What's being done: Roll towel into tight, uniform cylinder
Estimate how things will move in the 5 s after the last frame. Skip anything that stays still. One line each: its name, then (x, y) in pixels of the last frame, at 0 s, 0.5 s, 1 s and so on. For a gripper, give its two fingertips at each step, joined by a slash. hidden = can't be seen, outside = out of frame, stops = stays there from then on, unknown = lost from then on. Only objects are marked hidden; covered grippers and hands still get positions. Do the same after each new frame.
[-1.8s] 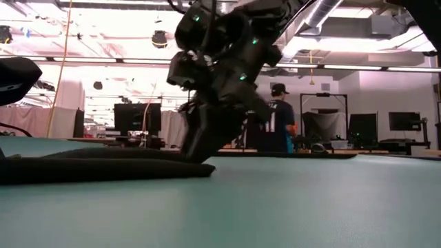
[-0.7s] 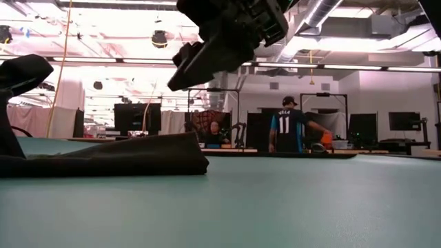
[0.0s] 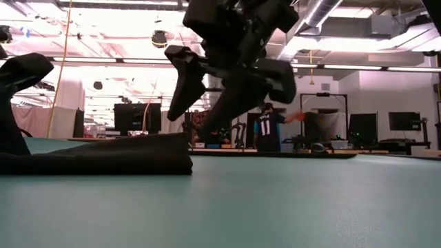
dark towel: (95, 158) (93, 159) (91, 160) (88, 161) (91, 159) (96, 154) (92, 149) (86, 151) (85, 149) (83, 147) (85, 151)
robot's left gripper: (24, 156)/(24, 156) (28, 154)/(28, 154) (28, 163)/(28, 163) (27, 163)/(27, 163) (21, 165)/(21, 165) (11, 167)/(11, 167) outside outside outside (4, 68)/(4, 68) (64, 145)/(64, 145)
robot's right gripper: (196, 128)/(164, 113) (186, 164)/(153, 141) (194, 185)/(171, 167) (186, 214)/(178, 204) (178, 184)/(178, 184) (193, 151)/(193, 152) (191, 136)/(191, 136) (204, 170)/(204, 170) (205, 177)/(205, 177) stops

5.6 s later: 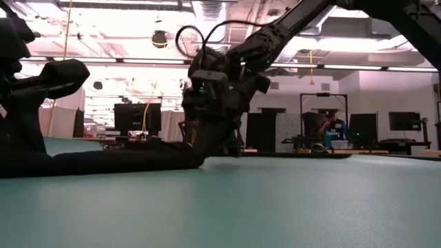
dark towel: (91, 161) (94, 158) (95, 158) (92, 161) (93, 161) (93, 160) (94, 159) (95, 158) (96, 158) (120, 158) (154, 158)
robot's left gripper: (39, 166)/(39, 166) (29, 170)/(29, 170) (30, 174)/(30, 174) (30, 176)/(29, 176) (20, 178)/(20, 178) (34, 172)/(34, 172) (36, 171)/(36, 171) (42, 169)/(42, 169) (44, 167)/(44, 167) (80, 162)/(80, 162) (94, 171)/(94, 171)
robot's right gripper: (187, 154)/(189, 159) (193, 130)/(194, 138) (162, 115)/(159, 119) (169, 161)/(168, 163) (186, 192)/(187, 193) (185, 200)/(190, 200) (171, 116)/(175, 117) (148, 129)/(151, 128) (160, 165)/(163, 163) (199, 188)/(202, 186) (224, 138)/(227, 135)

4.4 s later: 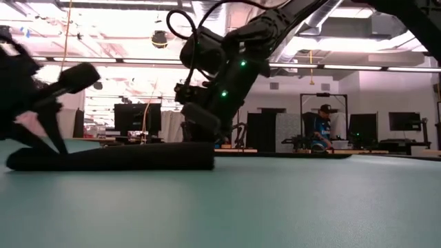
dark towel: (112, 158) (153, 158) (156, 157) (179, 157) (192, 157) (192, 157) (192, 158) (192, 157) (191, 156) (190, 155) (195, 154)
robot's left gripper: (67, 163)/(67, 163) (98, 168)/(98, 168) (97, 174)/(97, 174) (113, 175)/(113, 175) (133, 172)/(133, 172) (130, 175)/(130, 175) (131, 175)/(131, 175) (132, 175)/(132, 175) (139, 151)/(139, 151) (141, 93)/(141, 93) (126, 127)/(126, 127)
robot's right gripper: (194, 185)/(197, 182) (225, 158)/(227, 155) (224, 101)/(224, 100) (243, 82)/(244, 83) (225, 78)/(222, 82) (250, 138)/(242, 127) (260, 198)/(249, 176) (258, 202)/(255, 190) (259, 198)/(259, 197) (258, 189)/(259, 190) (252, 173)/(254, 175)

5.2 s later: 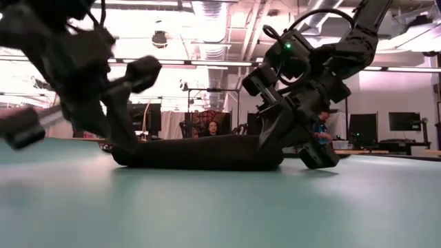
dark towel: (198, 154) (212, 151) (223, 150) (228, 151) (231, 153) (230, 154) (227, 156) (226, 155) (224, 157) stops
robot's left gripper: (137, 146)/(137, 146) (161, 149)/(161, 149) (177, 139)/(177, 139) (185, 142)/(185, 142) (191, 149)/(191, 149) (183, 157)/(183, 157) (180, 159)/(180, 159) (176, 163)/(176, 163) (177, 162)/(177, 162) (191, 122)/(191, 122) (201, 159)/(201, 159)
robot's right gripper: (251, 164)/(253, 166) (262, 153)/(263, 155) (263, 153)/(265, 156) (262, 154)/(263, 156) (260, 156)/(262, 160) (263, 172)/(267, 178) (275, 158)/(284, 165) (273, 121)/(277, 124) (262, 157)/(263, 156) (270, 179)/(271, 177) (271, 180)/(272, 178)

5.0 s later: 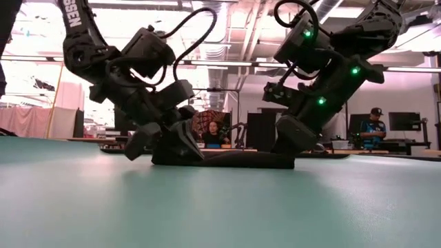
dark towel: (223, 160) (225, 163) (217, 167) (218, 168) (219, 168) (220, 168) (220, 167) (219, 165) (227, 163) (230, 158) (227, 159)
robot's left gripper: (201, 159)/(201, 159) (181, 184)/(181, 184) (150, 187)/(150, 187) (149, 184)/(149, 184) (152, 185)/(152, 185) (149, 188)/(149, 188) (154, 180)/(154, 180) (174, 96)/(174, 96) (166, 171)/(166, 171) (157, 165)/(157, 165) (148, 159)/(148, 159)
robot's right gripper: (271, 180)/(272, 178) (288, 190)/(288, 188) (305, 196)/(304, 194) (290, 81)/(285, 85) (289, 169)/(274, 144) (306, 219)/(298, 186) (303, 211)/(301, 202) (310, 219)/(310, 218) (301, 170)/(302, 170) (311, 169)/(313, 170) (305, 159)/(307, 160)

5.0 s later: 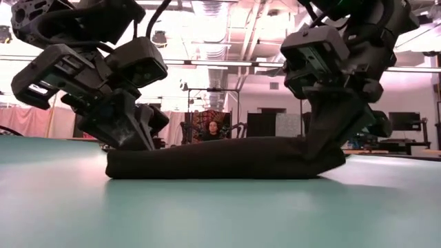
dark towel: (227, 159) (236, 161) (245, 157) (252, 154) (249, 154) (244, 154) (241, 154) (241, 156) (231, 159) (209, 159) (197, 157)
robot's left gripper: (148, 159)/(148, 159) (130, 157)/(130, 157) (171, 144)/(171, 144) (160, 176)/(160, 176) (140, 188)/(140, 188) (139, 126)/(139, 126) (172, 73)/(172, 73) (199, 129)/(199, 129) (186, 150)/(186, 150) (168, 160)/(168, 160) (158, 159)/(158, 159)
robot's right gripper: (305, 159)/(307, 160) (312, 162)/(314, 163) (314, 164)/(315, 165) (334, 169)/(335, 170) (322, 158)/(324, 160) (316, 159)/(318, 160) (311, 160)/(313, 161) (311, 159)/(313, 161) (303, 160)/(307, 163) (273, 148)/(277, 152) (254, 138)/(256, 142)

